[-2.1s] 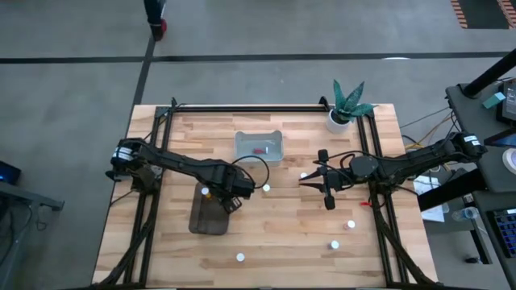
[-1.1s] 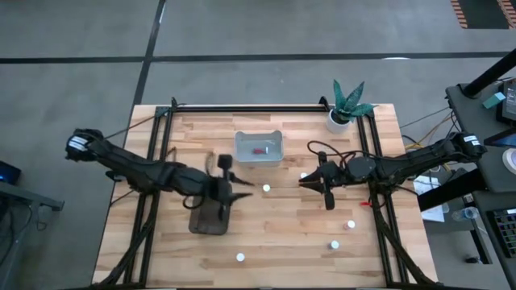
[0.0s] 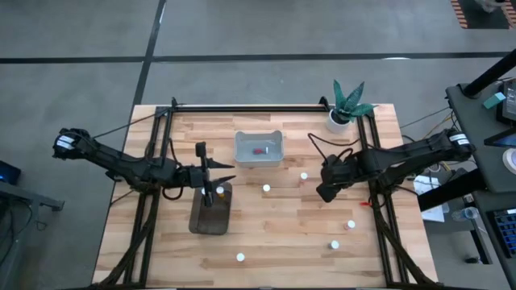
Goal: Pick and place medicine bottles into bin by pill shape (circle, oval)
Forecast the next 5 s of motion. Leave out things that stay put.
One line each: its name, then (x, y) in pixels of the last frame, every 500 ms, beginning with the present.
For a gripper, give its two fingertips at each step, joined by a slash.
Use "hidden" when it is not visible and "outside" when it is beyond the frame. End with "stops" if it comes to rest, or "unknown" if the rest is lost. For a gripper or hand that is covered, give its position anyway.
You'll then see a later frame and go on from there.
robot's right gripper: (327, 186)/(330, 184) (323, 189)/(332, 182) (322, 190)/(330, 183) (323, 189)/(327, 185) (322, 187)/(327, 183) (302, 178)/(306, 174) (280, 157)/(283, 151) (268, 138)/(271, 133) (268, 136)/(271, 131) (269, 140)/(271, 135) (268, 141)/(270, 135)

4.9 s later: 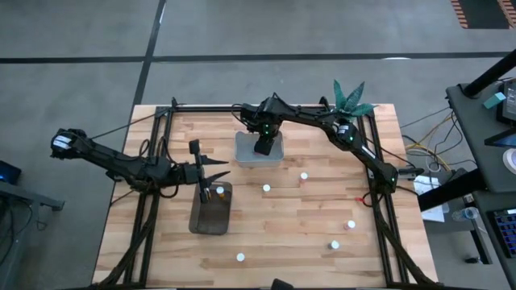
robot's left gripper: (229, 163)/(230, 170) (229, 163)/(230, 170) (229, 163)/(230, 170) (229, 163)/(230, 170) (229, 163)/(230, 170) (229, 162)/(231, 170) (240, 170)/(241, 177) (262, 180)/(264, 186) (267, 188)/(268, 194) (274, 189)/(276, 195) (269, 180)/(271, 191)
robot's right gripper: (268, 140)/(270, 135) (267, 140)/(271, 133) (264, 144)/(268, 136) (267, 165)/(269, 156) (280, 179)/(282, 172) (289, 184)/(289, 178) (300, 185)/(299, 180) (317, 179)/(316, 174) (326, 177)/(325, 172) stops

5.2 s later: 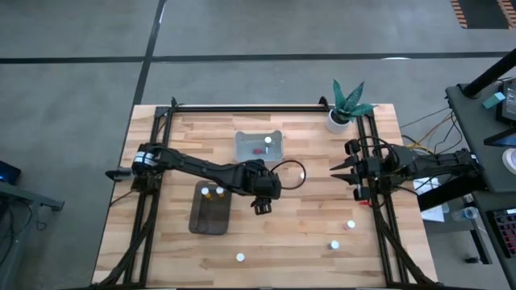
robot's left gripper: (266, 180)/(268, 192) (265, 178)/(267, 190) (265, 182)/(267, 190) (265, 184)/(266, 189) (258, 186)/(259, 191) (227, 198)/(229, 204) (215, 203)/(217, 208) (215, 201)/(217, 206) stops

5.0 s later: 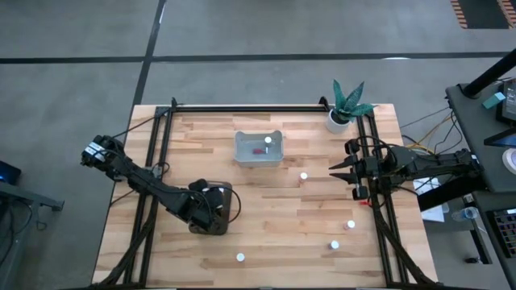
white-capped bottle of pink pills: (349, 225) (349, 225) (349, 225) (349, 225) hidden hidden hidden hidden hidden hidden (313, 206)
robot's left gripper: (218, 200)/(221, 207) (216, 198)/(219, 206) (232, 191)/(234, 200) (240, 194)/(241, 203) (240, 194)/(241, 203) (240, 194)/(241, 203) (240, 194)/(241, 203) (240, 194)/(241, 203) (240, 194)/(241, 203) (240, 193)/(241, 203) (252, 199)/(254, 209)
robot's right gripper: (325, 176)/(325, 172) (324, 172)/(324, 167) (320, 171)/(320, 167) (319, 199)/(318, 196) (338, 219)/(340, 216) (351, 227)/(355, 223) (350, 229)/(358, 221) (347, 231)/(355, 223) (349, 229)/(353, 225) (343, 220)/(347, 216) (307, 211)/(309, 205)

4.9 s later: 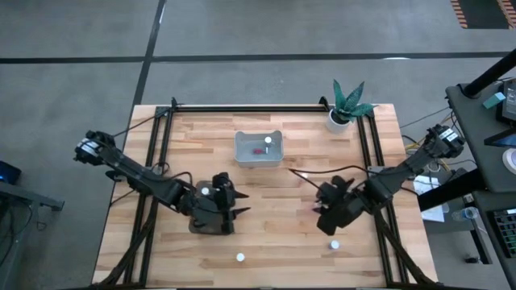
white-capped bottle of pink pills: (318, 206) (295, 206) (288, 207) (285, 206) (286, 205) (284, 210) (283, 212) (283, 211) (283, 211) (284, 209) (286, 205)
robot's left gripper: (248, 197)/(250, 207) (263, 201)/(264, 211) (275, 198)/(277, 211) (283, 203)/(284, 216) (283, 207)/(284, 211) (287, 210)/(286, 215) (287, 210)/(286, 216) (287, 207)/(286, 213) (287, 207)/(286, 214) (280, 202)/(278, 214) (283, 197)/(282, 210)
robot's right gripper: (314, 210)/(316, 205) (293, 210)/(294, 203) (287, 210)/(288, 204) (284, 209)/(284, 202) (284, 209)/(284, 202) (296, 211)/(295, 197) (293, 218)/(291, 205) (280, 220)/(280, 206) (279, 214)/(279, 208) (283, 213)/(283, 207) (285, 206)/(285, 200)

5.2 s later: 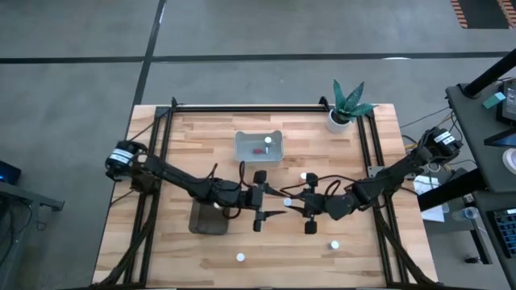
white-capped bottle of pink pills: (287, 203) (287, 202) (287, 202) (287, 201) (271, 204) (243, 205) (218, 208) (212, 210) stops
robot's left gripper: (287, 197)/(286, 210) (290, 197)/(290, 210) (290, 199)/(290, 205) (290, 197)/(290, 203) (279, 200)/(279, 205) (245, 204)/(246, 210) (220, 205)/(222, 210) (213, 206)/(215, 212) stops
robot's right gripper: (285, 206)/(285, 200) (284, 205)/(285, 199) (284, 205)/(285, 199) (284, 208)/(285, 196) (290, 205)/(291, 190) stops

